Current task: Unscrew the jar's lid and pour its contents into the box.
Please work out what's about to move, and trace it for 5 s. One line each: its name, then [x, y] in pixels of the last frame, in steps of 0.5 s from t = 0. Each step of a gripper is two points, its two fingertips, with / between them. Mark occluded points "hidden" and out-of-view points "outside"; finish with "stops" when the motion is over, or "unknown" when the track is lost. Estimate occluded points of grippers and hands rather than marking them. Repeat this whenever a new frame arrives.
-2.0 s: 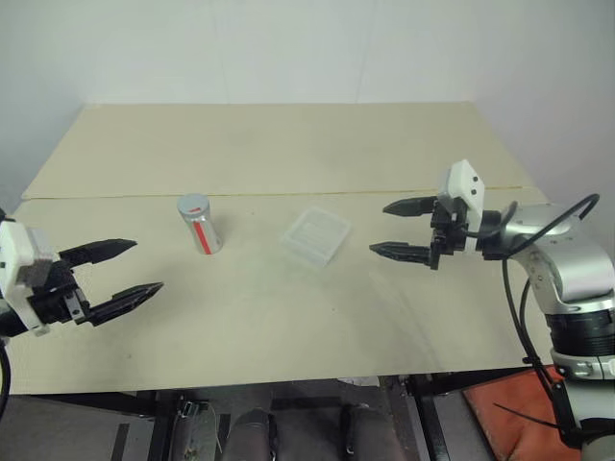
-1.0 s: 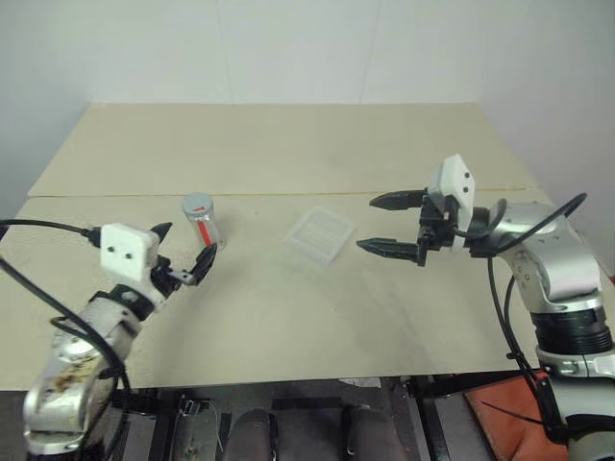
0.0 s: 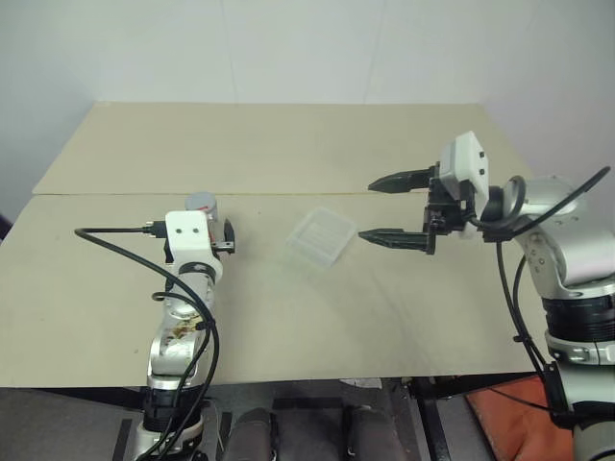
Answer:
silver jar with red stripe: [208, 224] [208, 224] [208, 224] [209, 223] [211, 219] [213, 214] [227, 228] [263, 234] stops
gray lid with red arrow: [200, 204] [200, 204] [200, 204] [202, 203] [206, 199] [205, 192] [219, 202] [258, 211] stops
left gripper: [176, 217]/[227, 218] [182, 214]/[232, 213] [182, 211]/[232, 208] [185, 210]/[228, 207] [192, 205]/[224, 204] [203, 196]/[230, 202] [242, 209]/[254, 228] [283, 220]/[287, 245] stops
right gripper: [368, 187]/[357, 233] [366, 187]/[357, 236] [366, 188]/[358, 238] [365, 191]/[358, 240] [364, 192]/[357, 243] [355, 189]/[346, 241] [318, 179]/[305, 228] [262, 179]/[246, 227] [253, 186]/[236, 230] [250, 192]/[233, 236] [245, 199]/[234, 232]

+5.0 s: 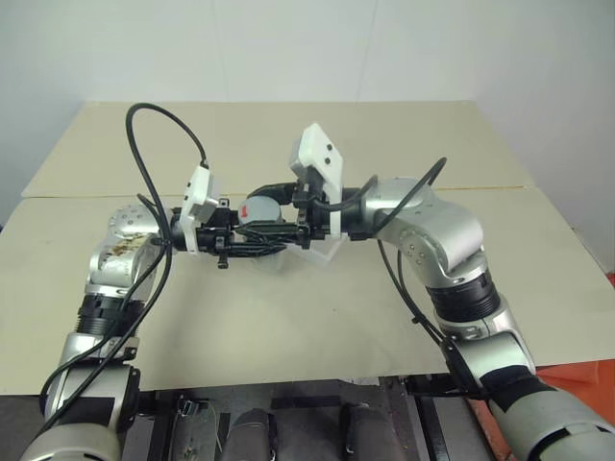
silver jar with red stripe: [263, 236] [259, 258] [252, 258] [248, 239] [249, 233] [247, 231] [239, 233] [239, 238] [244, 235] [249, 232] [239, 232]
gray lid with red arrow: [258, 213] [255, 236] [247, 236] [241, 215] [244, 209] [242, 207] [233, 210] [233, 215] [238, 211] [243, 208] [234, 209]
left gripper: [283, 222]/[287, 247] [283, 248]/[283, 275] [275, 247]/[277, 273] [266, 222]/[274, 247] [268, 218]/[274, 242] [266, 217]/[271, 241] [260, 218]/[265, 243] [262, 221]/[266, 246] [265, 219]/[270, 244] [268, 217]/[274, 241] [259, 217]/[265, 241]
right gripper: [246, 197]/[234, 229] [231, 222]/[239, 263] [233, 219]/[242, 261] [262, 182]/[252, 232] [246, 180]/[224, 224] [242, 179]/[218, 221] [266, 183]/[244, 225] [300, 175]/[276, 212] [269, 176]/[246, 215] [239, 177]/[216, 218] [259, 185]/[238, 228]

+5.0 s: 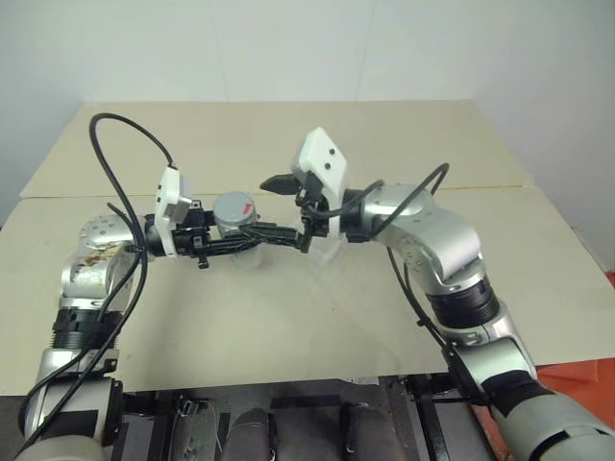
right gripper: [259, 185]/[238, 228] [296, 177]/[274, 214] [251, 182]/[229, 229] [236, 180]/[213, 220] [254, 176]/[231, 216] [276, 172]/[253, 210] [296, 171]/[274, 208] [254, 178]/[234, 224] [236, 176]/[214, 219] [239, 180]/[218, 223] [248, 181]/[228, 225]

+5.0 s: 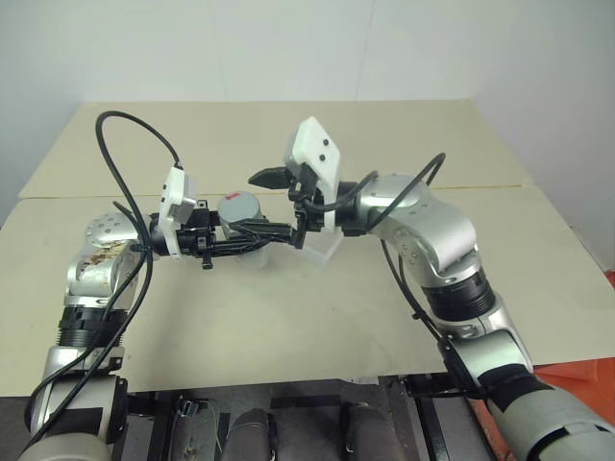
silver jar with red stripe: [244, 233] [244, 232] [243, 233] [244, 233] [248, 230] [249, 232] [248, 232] [248, 233] [249, 234] [249, 244] [250, 255]
gray lid with red arrow: [238, 208] [238, 208] [238, 209] [238, 210] [242, 206] [244, 208] [243, 209] [244, 209] [244, 209] [245, 206] [278, 172]
left gripper: [265, 217]/[270, 241] [265, 216]/[270, 241] [265, 218]/[270, 242] [267, 219]/[270, 243] [270, 215]/[274, 239] [270, 217]/[275, 242] [269, 218]/[273, 243] [269, 218]/[273, 243] [269, 219]/[274, 244] [268, 231]/[273, 256] [272, 242]/[273, 267]
right gripper: [248, 181]/[228, 225] [253, 181]/[234, 225] [281, 166]/[259, 204] [296, 163]/[275, 199] [285, 168]/[267, 211] [251, 178]/[232, 223] [241, 183]/[222, 228] [239, 187]/[222, 226] [236, 190]/[223, 225] [236, 188]/[226, 223] [269, 153]/[257, 188]

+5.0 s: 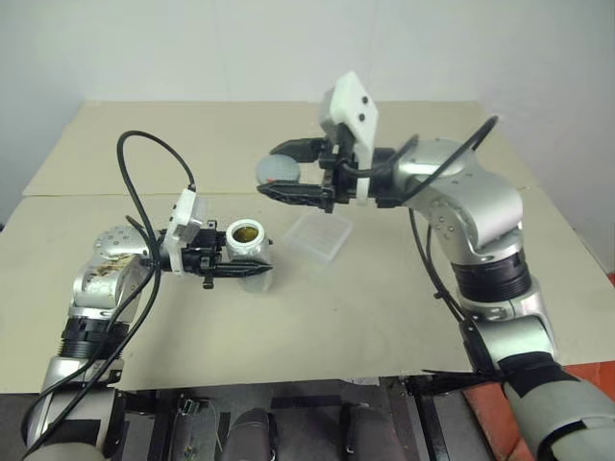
silver jar with red stripe: [250, 255] [250, 221] [253, 187] [307, 143] [321, 171] [313, 184] [263, 176] [253, 203] [278, 193] [311, 183] [324, 163]
gray lid with red arrow: [278, 172] [336, 202] [376, 236] [391, 245] [389, 244] [389, 244] [389, 244] [389, 244] [391, 244] stops
left gripper: [272, 242]/[273, 267] [264, 209]/[275, 230] [257, 176]/[278, 194] [313, 128]/[332, 135] [332, 173]/[344, 172] [322, 181]/[335, 181] [256, 166]/[281, 177] [244, 188]/[270, 196] [277, 184]/[298, 189] [317, 182]/[332, 184] [335, 165]/[348, 163]
right gripper: [269, 153]/[257, 188] [334, 176]/[318, 206] [378, 202]/[361, 231] [382, 201]/[375, 235] [379, 201]/[371, 236] [377, 199]/[367, 233] [380, 202]/[367, 235] [378, 202]/[365, 235] [379, 199]/[366, 232] [383, 197]/[368, 229] [386, 196]/[370, 227]

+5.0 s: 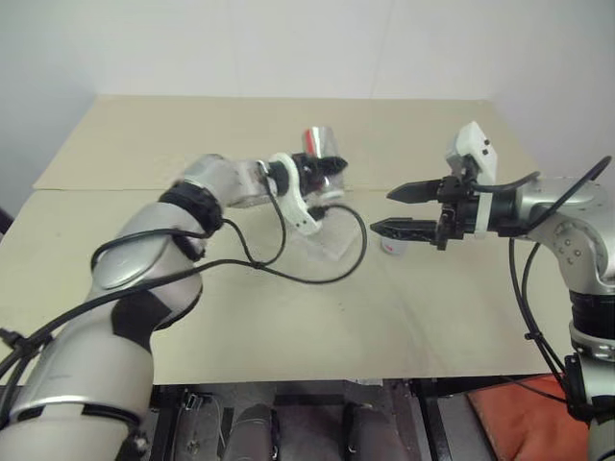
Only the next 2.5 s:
silver jar with red stripe: [324, 163] [276, 175] [260, 208] stops
left gripper: [335, 165]/[348, 163] [269, 165]/[288, 180] [248, 194]/[275, 201] [236, 194]/[279, 206] [210, 200]/[242, 228] [184, 206]/[206, 251]
right gripper: [386, 196]/[370, 227] [390, 192]/[375, 224] [391, 191]/[376, 223] [392, 193]/[375, 226] [396, 202]/[379, 235] [399, 211]/[384, 245]

